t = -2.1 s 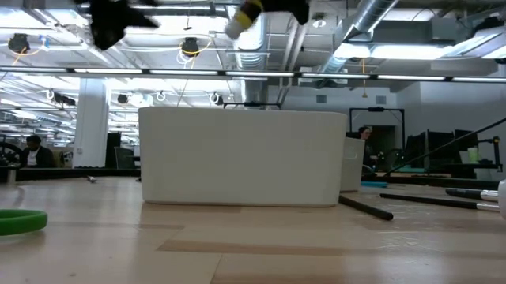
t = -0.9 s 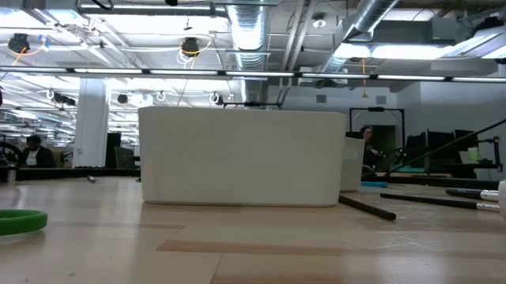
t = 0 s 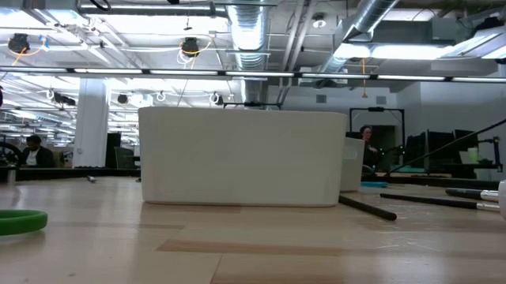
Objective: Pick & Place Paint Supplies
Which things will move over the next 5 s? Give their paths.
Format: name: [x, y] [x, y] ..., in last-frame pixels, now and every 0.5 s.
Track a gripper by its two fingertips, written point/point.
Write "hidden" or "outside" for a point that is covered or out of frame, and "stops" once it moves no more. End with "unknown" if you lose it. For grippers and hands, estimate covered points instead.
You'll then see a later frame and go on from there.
yellow paint bottle with black label: hidden hidden hidden hidden hidden [195, 1] [228, 25] [247, 58] [199, 69] [119, 86] [79, 122]
robot's left gripper: outside outside outside outside outside outside [226, 26]/[226, 16] [249, 49]/[249, 44] [187, 63]/[185, 58] [111, 69]/[108, 62] [81, 110]/[75, 104]

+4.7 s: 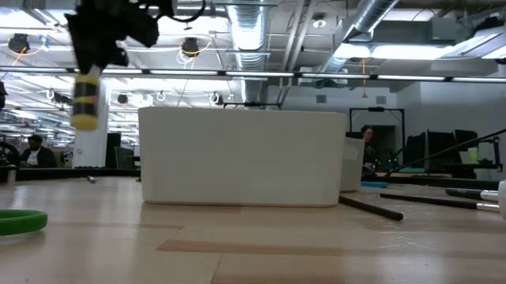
yellow paint bottle with black label: [86, 97] [79, 131] [128, 118] [177, 104] [189, 110] [202, 116] hidden hidden hidden hidden hidden
robot's left gripper: [87, 83]/[81, 76] [84, 114]/[77, 109] [121, 91]/[116, 86] [177, 92]/[172, 89] [193, 91]/[188, 87] [201, 102]/[200, 98] [211, 116]/[211, 114] [213, 123]/[214, 121] [209, 133]/[210, 131] [211, 133]/[212, 131] [205, 138]/[206, 136]

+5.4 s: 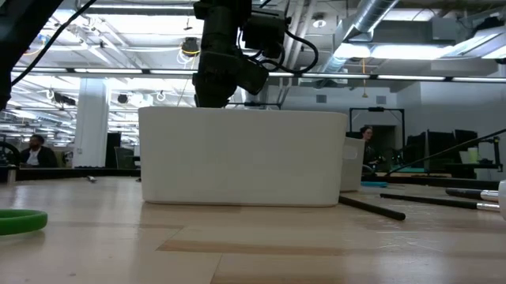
robot's left gripper: [208, 139]/[209, 137] [208, 139]/[209, 137] [208, 139]/[211, 137] [211, 139]/[214, 137] [211, 139]/[216, 136] [213, 105]/[217, 97] [211, 46]/[211, 36] [180, 16]/[178, 2] [173, 25]/[172, 13] stops
robot's right gripper: outside outside outside outside outside outside outside outside outside outside [346, 11]/[358, 28]

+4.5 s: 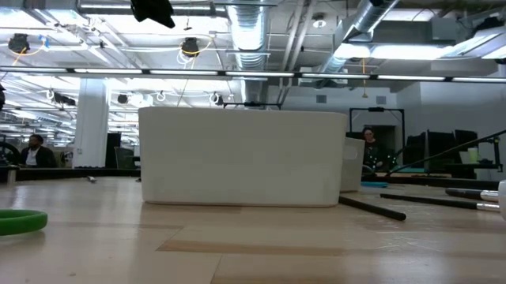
thick black paintbrush: [483, 195] [483, 195] [483, 195] [483, 195] [483, 195] [483, 195] [482, 195] [480, 195] [480, 195] [469, 173] [422, 143]
robot's left gripper: [174, 27]/[173, 15] [174, 27]/[173, 16] [174, 28]/[174, 18] [174, 28]/[174, 17] [178, 26]/[178, 15] [180, 24]/[180, 13] [183, 22]/[184, 10] stops
robot's right gripper: outside [346, 11]/[358, 28] [380, 43]/[399, 54] [423, 83]/[447, 86] [476, 121]/[503, 124] outside outside outside outside outside [458, 117]/[458, 117]

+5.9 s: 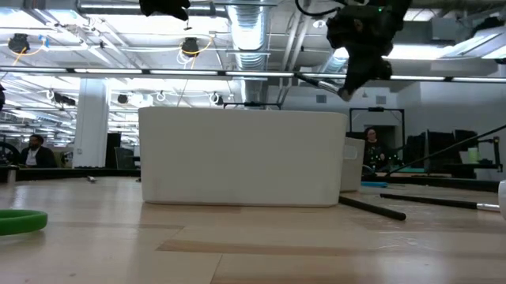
robot's right gripper: [345, 94]/[345, 94] [319, 104]/[319, 104] [328, 128]/[328, 128] [328, 127]/[328, 127] [328, 127]/[327, 128] [328, 116]/[328, 117] [360, 85]/[363, 88] [417, 98]/[422, 100] [500, 131]/outside outside outside

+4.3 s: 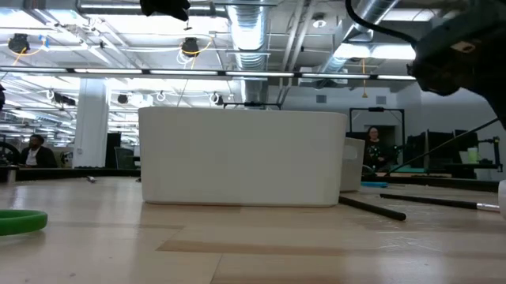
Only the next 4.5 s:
long thin black paintbrush: [448, 203] [448, 203] [448, 203] [447, 203] [436, 155] [423, 96] [360, 89] hidden hidden hidden
robot's left gripper: [188, 20]/[189, 9] [189, 19]/[190, 8] [196, 11]/outside [196, 11]/outside [196, 11]/outside [197, 10]/outside [201, 7]/outside [202, 5]/outside [202, 7]/outside [207, 17]/[213, 4]
robot's right gripper: outside outside outside outside outside outside [396, 104]/[396, 104] [338, 121]/[338, 121] [346, 136]/[346, 136] [345, 136]/[345, 136]

